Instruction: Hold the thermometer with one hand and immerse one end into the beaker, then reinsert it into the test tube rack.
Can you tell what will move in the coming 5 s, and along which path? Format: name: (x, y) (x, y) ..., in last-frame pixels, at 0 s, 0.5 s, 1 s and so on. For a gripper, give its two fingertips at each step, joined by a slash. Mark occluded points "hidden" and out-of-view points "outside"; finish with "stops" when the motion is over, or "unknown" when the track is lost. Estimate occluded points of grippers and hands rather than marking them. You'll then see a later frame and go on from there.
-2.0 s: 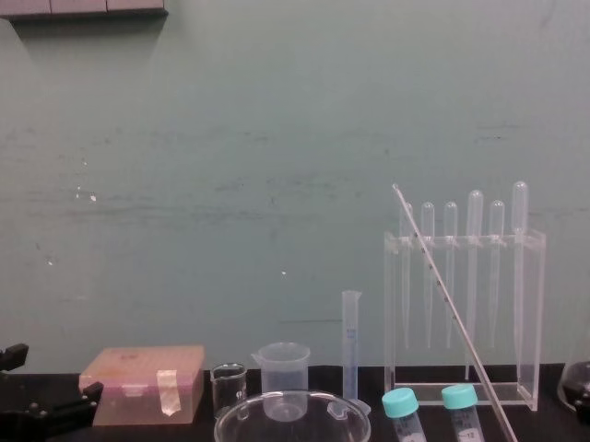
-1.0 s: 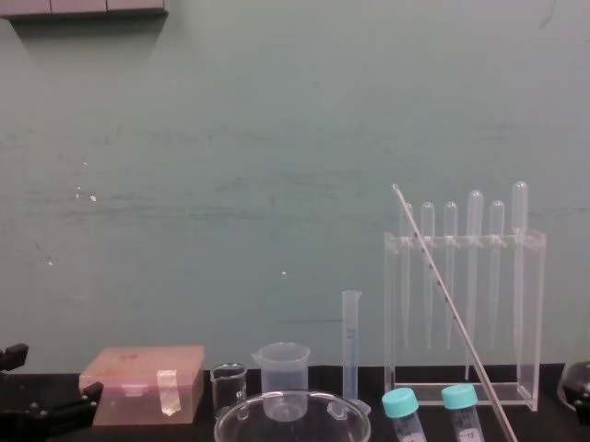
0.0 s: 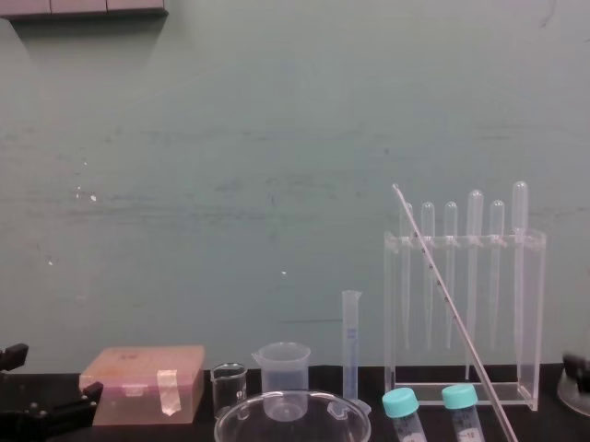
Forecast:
glass thermometer: (473, 353) (473, 353) (473, 353) (473, 353) (473, 353) (473, 352) (474, 351) (475, 350) (480, 322) (492, 252) (503, 182)
right gripper: (582, 379)/(567, 362) (507, 313)/(512, 302) (431, 246)/(457, 242) (386, 278)/(439, 266) (379, 272)/(433, 259) (382, 268)/(429, 256) (390, 265)/(422, 257) (399, 263)/(416, 258) (415, 226)/(423, 224) (442, 136)/(450, 136) (469, 46)/(477, 48)

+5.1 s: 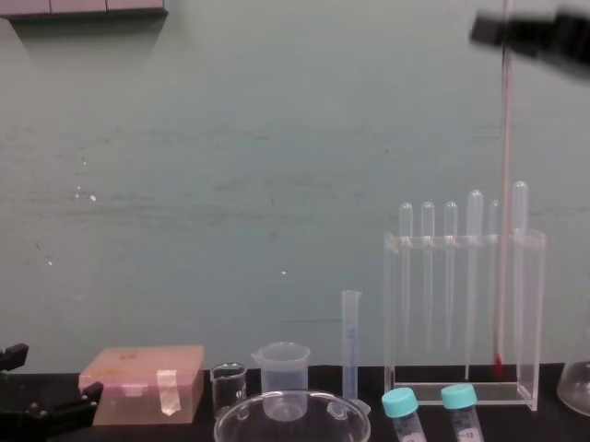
glass thermometer: (505, 168) (370, 148) (285, 166) (276, 240) (266, 315) (273, 320) (278, 321) stops
right gripper: (475, 29)/(482, 30) (335, 11)/(342, 11) (244, 32)/(251, 32) (227, 112)/(234, 113) (209, 192)/(218, 193) (215, 197)/(223, 198) (219, 200)/(228, 201) (220, 202)/(228, 203) stops

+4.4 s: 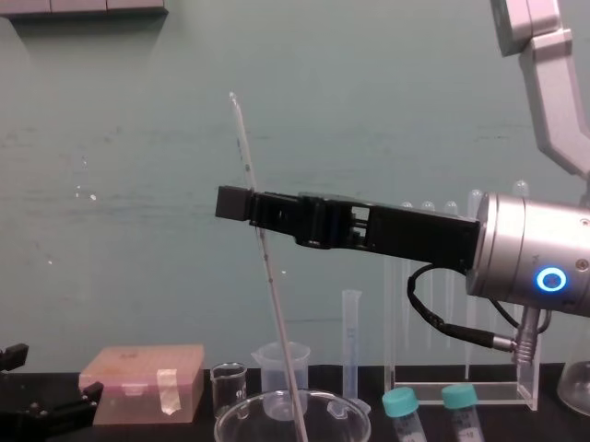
glass thermometer: (280, 322) (281, 324) (282, 326) (283, 328) (283, 328) (283, 315) (283, 303) (284, 305) (286, 310) (284, 314) (296, 161)
right gripper: (219, 202)/(228, 203) (220, 204)/(228, 205) (221, 207)/(229, 208) (221, 209)/(230, 210) (221, 209)/(230, 210) (222, 196)/(230, 197) (223, 184)/(231, 185) (224, 186)/(232, 187) (225, 191)/(233, 192) (223, 196)/(231, 197) (247, 39)/(256, 40)

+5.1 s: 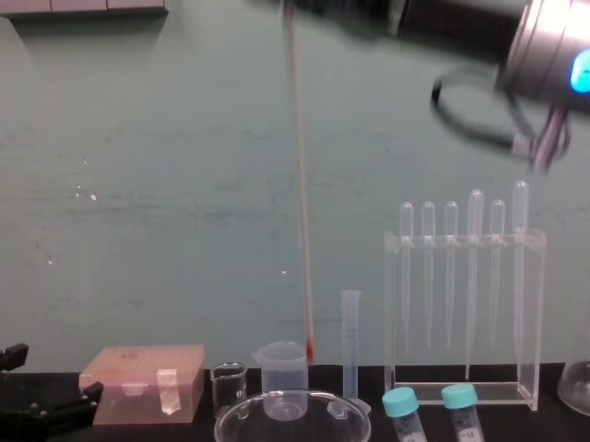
glass thermometer: (299, 122) (433, 114) (512, 135) (508, 200) (504, 266) (501, 305) (499, 323) (493, 329) (471, 350) stops
right gripper: (254, 0)/(262, 0) (398, 0)/(406, 0) (481, 27)/(488, 27) (471, 95)/(478, 95) (461, 163)/(469, 163) (453, 206)/(460, 207) (447, 229)/(454, 229) (443, 230)/(453, 229) (431, 230)/(454, 226) (450, 243)/(484, 238) (561, 305)/(578, 305)

